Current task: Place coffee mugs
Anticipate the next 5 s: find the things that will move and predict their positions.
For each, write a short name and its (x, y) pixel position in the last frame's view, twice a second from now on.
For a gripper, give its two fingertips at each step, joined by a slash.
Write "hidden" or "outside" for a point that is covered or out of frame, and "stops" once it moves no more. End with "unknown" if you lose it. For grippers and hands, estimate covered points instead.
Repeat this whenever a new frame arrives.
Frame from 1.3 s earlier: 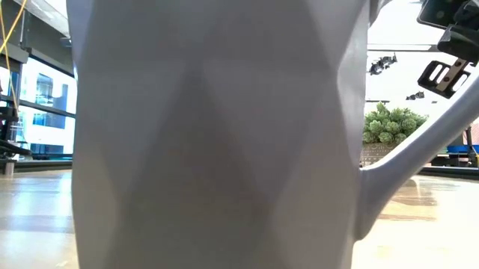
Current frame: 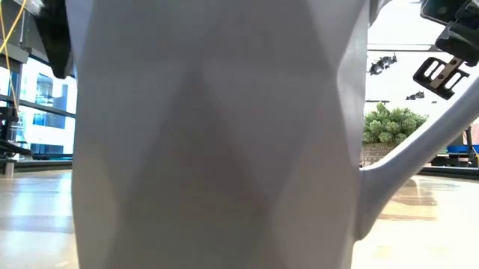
robot's left gripper: (63, 76)/(62, 76) outside outside outside outside outside outside outside outside outside outside
robot's right gripper: (471, 8)/(458, 24) outside/(424, 9) outside outside outside outside outside outside outside/(213, 19) (223, 46)/(240, 86) (218, 90)/(236, 118)

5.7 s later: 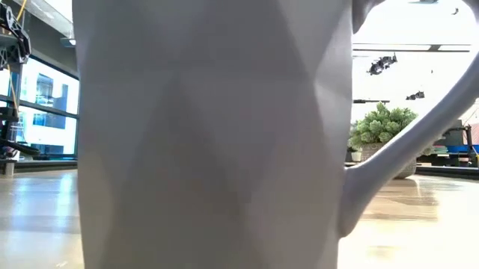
gray faceted mug: (222, 123) (165, 116) (217, 106) (217, 112) (205, 119) (212, 125) (217, 129) (222, 131) (228, 132) (225, 132) (135, 102)
robot's right gripper: (224, 97)/(236, 109) (224, 106)/(224, 106) (288, 111)/(288, 111) (294, 102)/(294, 102) (258, 113)/(258, 113) (267, 108)/(271, 108) (262, 108)/(284, 109) (255, 113)/(288, 115) (236, 120)/(257, 123) (246, 117)/(265, 120) (223, 93)/(223, 93)

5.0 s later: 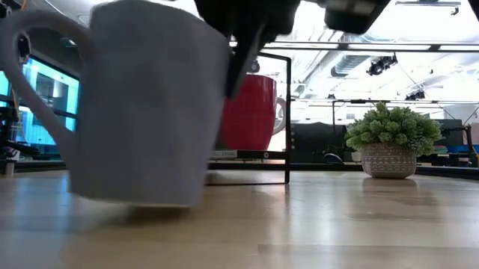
gray faceted mug: (135, 102) (189, 123) (199, 132) (192, 132) (192, 132) (192, 132) (192, 132) (186, 132) (158, 89) (129, 46) (113, 0)
robot's right gripper: (223, 93)/(223, 93) (256, 105)/(256, 105) (257, 112)/(257, 112) (237, 108)/(258, 111) (236, 112)/(266, 117) (228, 117)/(254, 121) (201, 115)/(217, 120) (196, 110)/(203, 117) (198, 113)/(203, 116) (183, 81)/(183, 81) outside

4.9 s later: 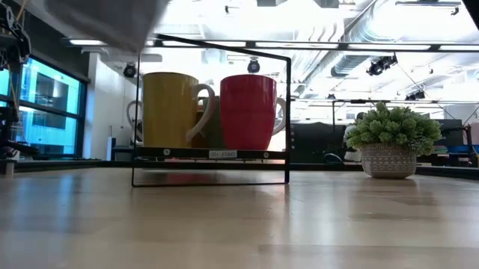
gray faceted mug: (109, 0) (133, 0) (144, 24) (161, 35) (162, 39) (162, 53) (165, 61) (169, 75) (171, 87) (177, 96) (177, 101)
robot's right gripper: outside outside (172, 26)/(172, 26) (187, 38)/(187, 38) (188, 41)/(188, 41) (190, 56)/(190, 56) (193, 62)/(193, 62) (196, 77)/(196, 77) (196, 83)/(196, 83) (202, 89)/(202, 89) (205, 90)/(205, 90)

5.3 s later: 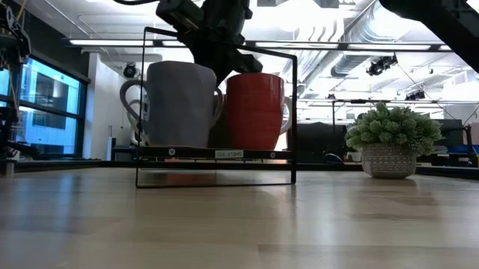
robot's right gripper: (201, 99)/(201, 99) (199, 98)/(199, 98) (192, 96)/(192, 96) (199, 98)/(199, 98) (191, 93)/(202, 99) (196, 65)/(206, 73) outside outside outside (396, 14)/(389, 26) outside

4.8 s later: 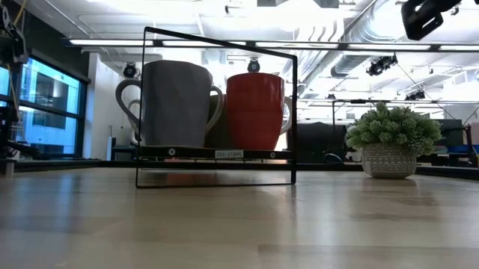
robot's left gripper: outside outside outside outside outside outside outside outside outside outside (101, 6)/(101, 6)
robot's right gripper: outside outside outside outside outside/(414, 7) (415, 19)/(405, 26) (411, 49)/(402, 56) stops

